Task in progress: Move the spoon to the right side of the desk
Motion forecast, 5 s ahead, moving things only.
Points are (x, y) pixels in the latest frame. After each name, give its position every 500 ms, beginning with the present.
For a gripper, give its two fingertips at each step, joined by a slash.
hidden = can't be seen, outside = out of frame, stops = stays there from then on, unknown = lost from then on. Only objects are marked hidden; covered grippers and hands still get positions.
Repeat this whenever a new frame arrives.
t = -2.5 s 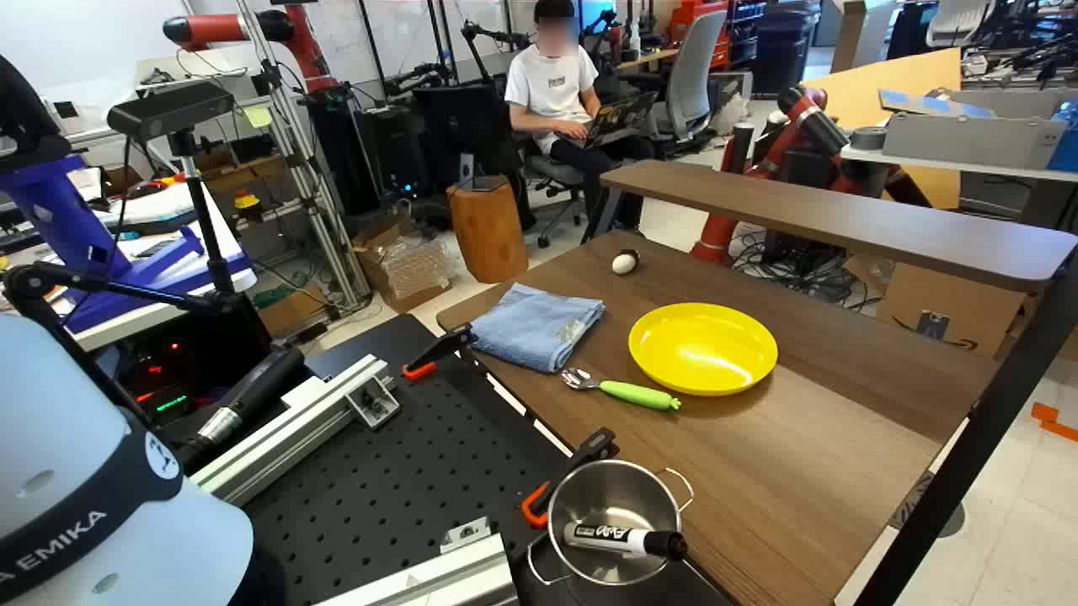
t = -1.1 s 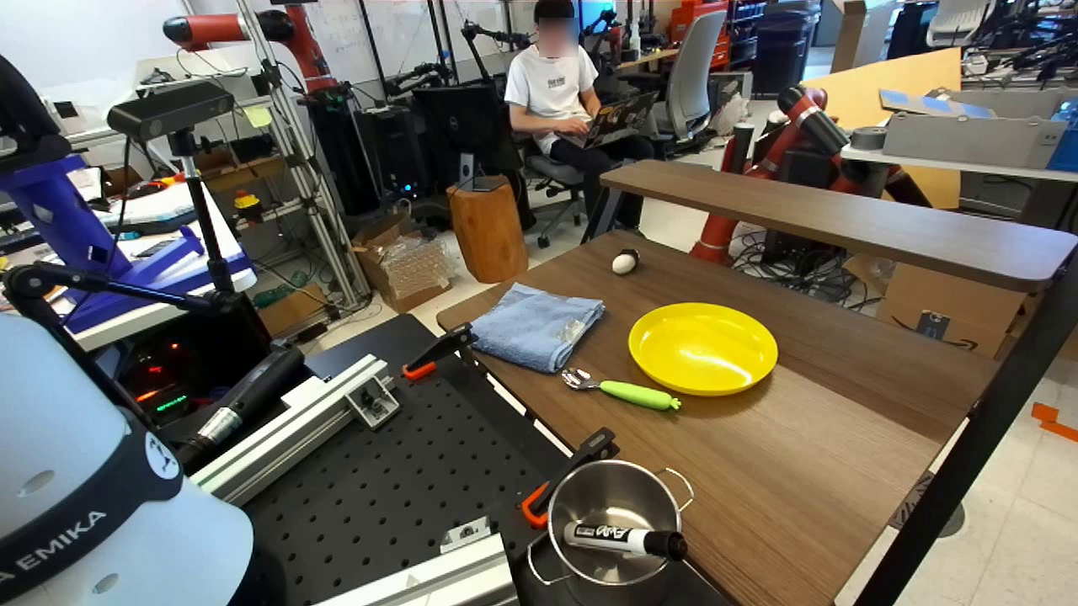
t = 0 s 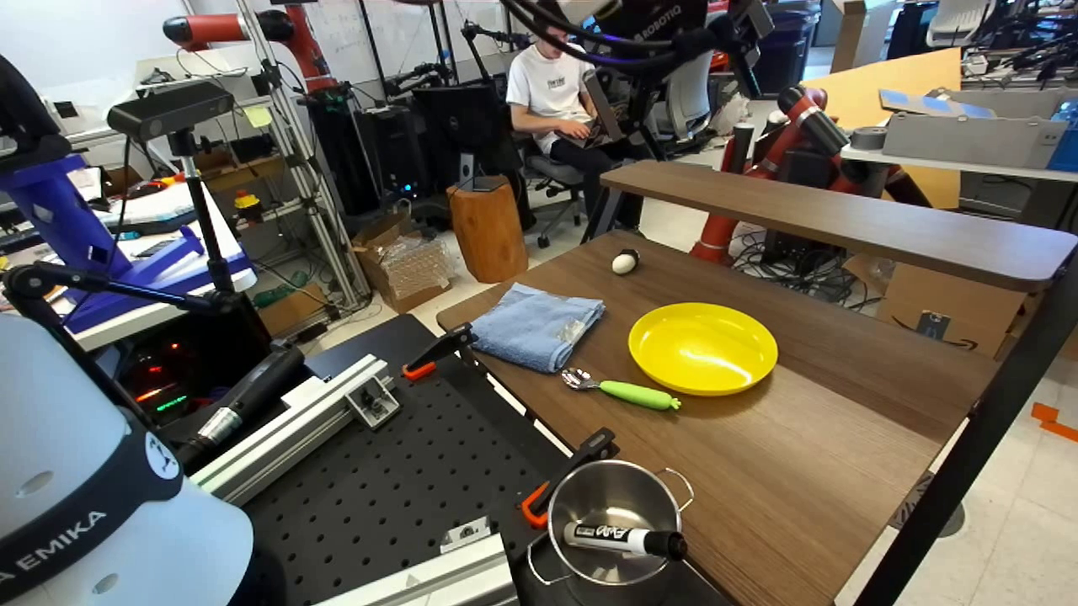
gripper: (751, 96)/(666, 154) (672, 200)/(613, 237) (674, 211)/(618, 243) (671, 211)/(615, 243) (649, 239)/(599, 271) (612, 285)/(571, 318) (596, 322)/(562, 357) (621, 344)/(595, 383) (616, 371)/(596, 409) (629, 379)/(616, 412) (628, 395)/(622, 411)

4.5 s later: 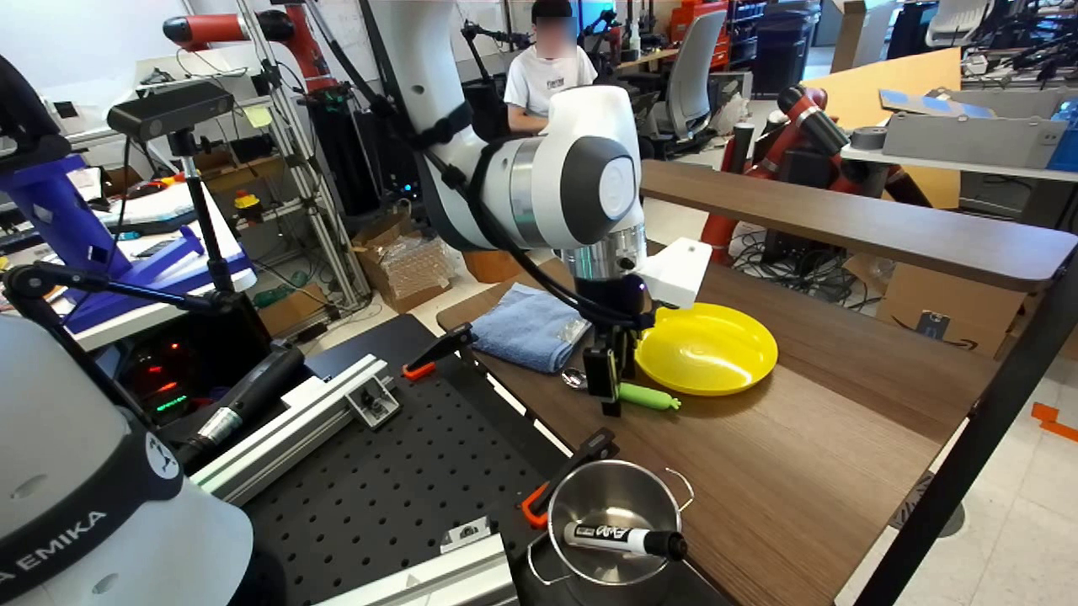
green-handled spoon: (622, 391) (620, 392) (612, 387) (602, 379) (606, 363) (648, 360) (694, 383) (699, 398) (723, 403) (748, 435) (768, 441)
gripper: (628, 377)/(614, 412) (628, 395)/(622, 411) (625, 395)/(621, 407) (608, 384)/(604, 396) (610, 368)/(604, 382) (653, 359)/(643, 373) (705, 386)/(688, 399) (702, 411)/(681, 417) (721, 400)/(699, 399) (756, 456)/(731, 449) (775, 467)/(749, 456)

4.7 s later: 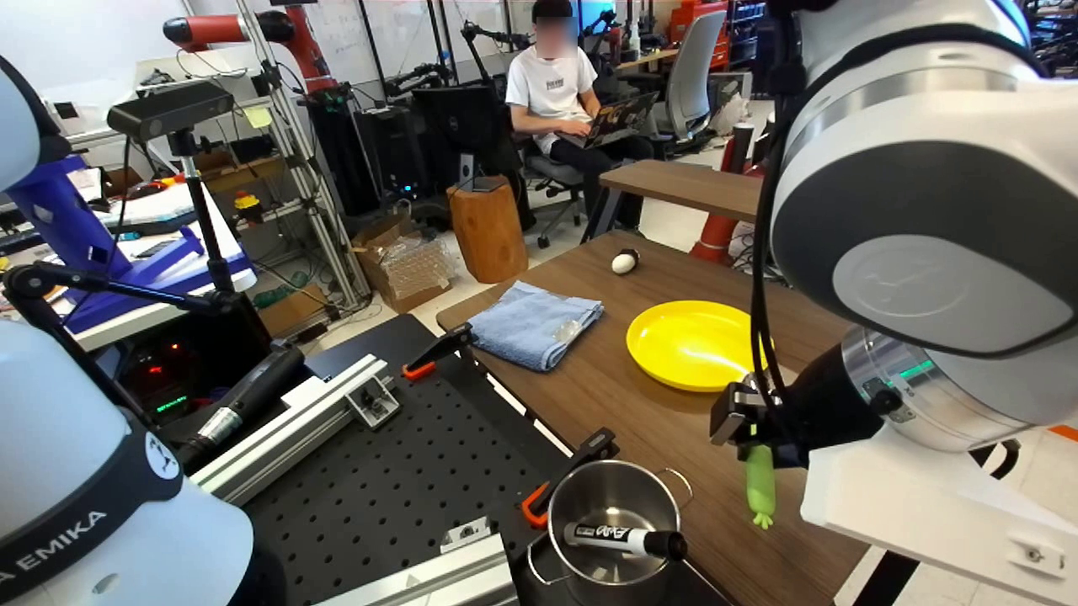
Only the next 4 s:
green-handled spoon: (756, 449) (775, 436) (793, 423) (799, 416) (807, 443) (804, 460) stops
gripper: (760, 462)/(734, 454) (783, 466)/(757, 454) (801, 457)/(774, 443) (801, 451)/(775, 436) (808, 477)/(782, 462) (840, 486)/(771, 447) (850, 483)/(759, 433) (865, 456)/(758, 408) (856, 447)/(748, 402)

